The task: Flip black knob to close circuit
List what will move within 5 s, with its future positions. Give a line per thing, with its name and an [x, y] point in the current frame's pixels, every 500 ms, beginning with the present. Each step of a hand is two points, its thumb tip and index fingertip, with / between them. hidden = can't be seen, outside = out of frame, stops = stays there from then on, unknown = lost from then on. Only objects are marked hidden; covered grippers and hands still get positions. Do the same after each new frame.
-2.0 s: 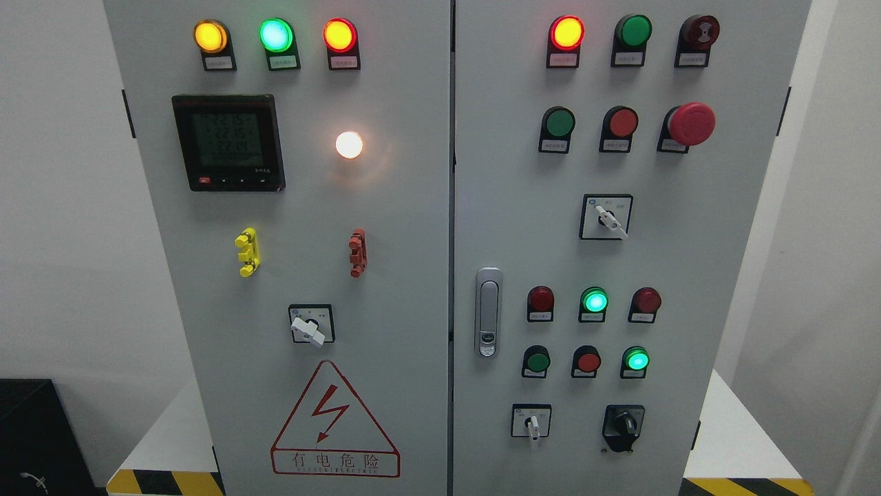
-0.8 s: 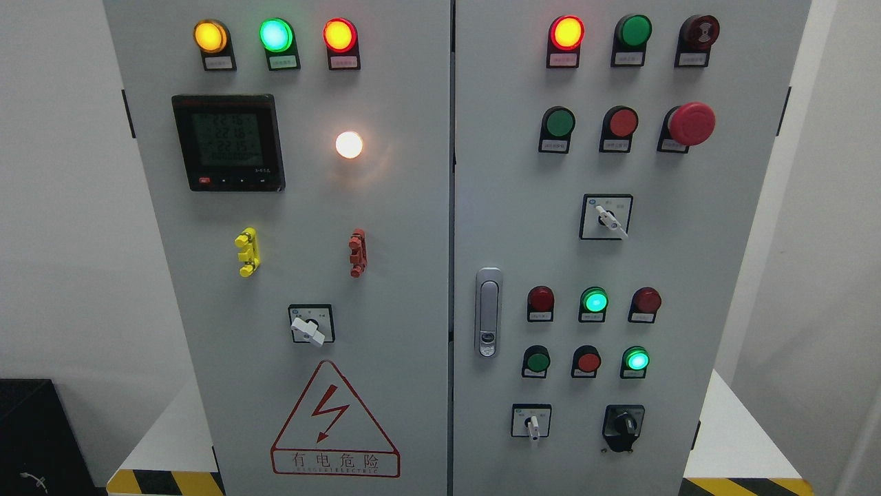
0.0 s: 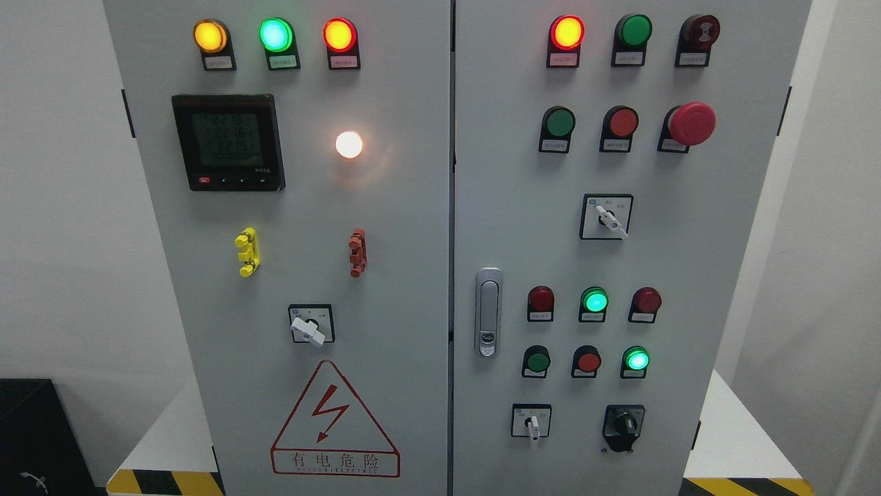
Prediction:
right robot hand: outside outside outside outside outside outside [582, 477]/[624, 491] [592, 460]/[635, 488] [597, 448]/[640, 477] [603, 445]/[646, 474] [607, 445]/[652, 472]

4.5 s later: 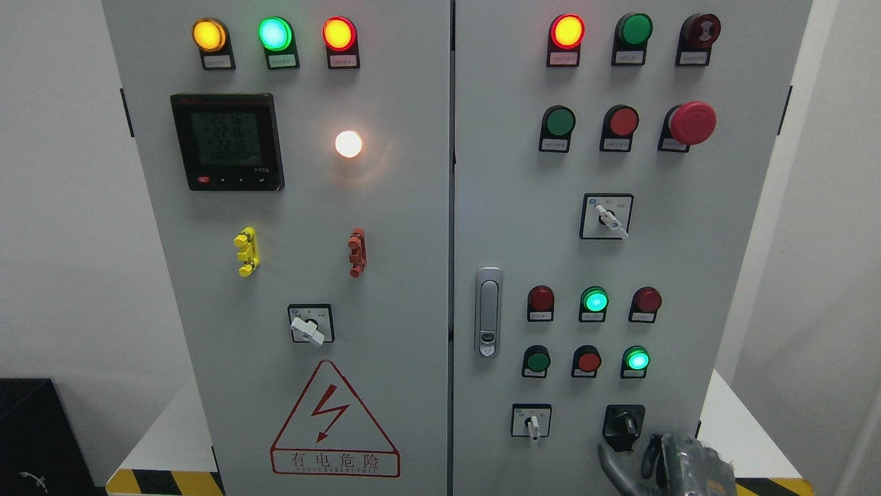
right robot hand: [603, 445]/[646, 474] [607, 445]/[652, 472] [611, 444]/[658, 471] [615, 444]/[665, 470] [619, 444]/[673, 471] [625, 445]/[677, 473] [628, 445]/[679, 471] [630, 445]/[680, 468] [631, 444]/[679, 465] [628, 441]/[675, 463] [619, 444]/[664, 467]

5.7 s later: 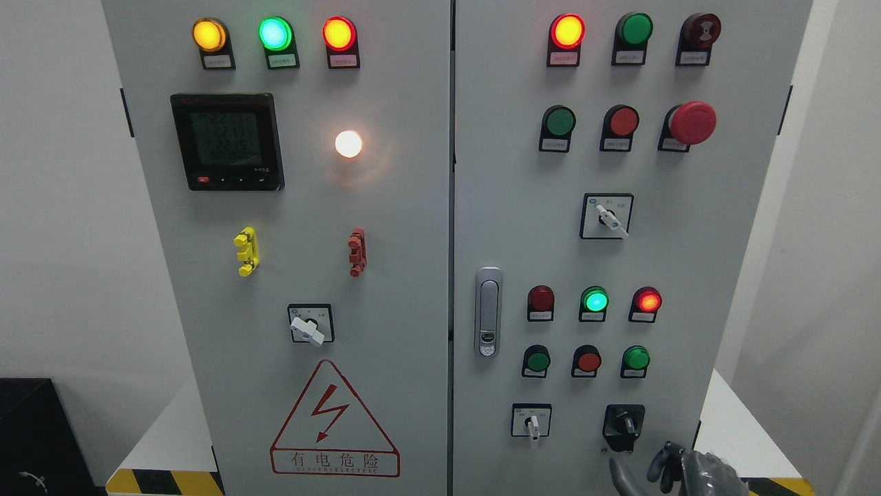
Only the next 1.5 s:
right robot hand: [611, 459]/[651, 478] [612, 484]/[641, 487] outside outside

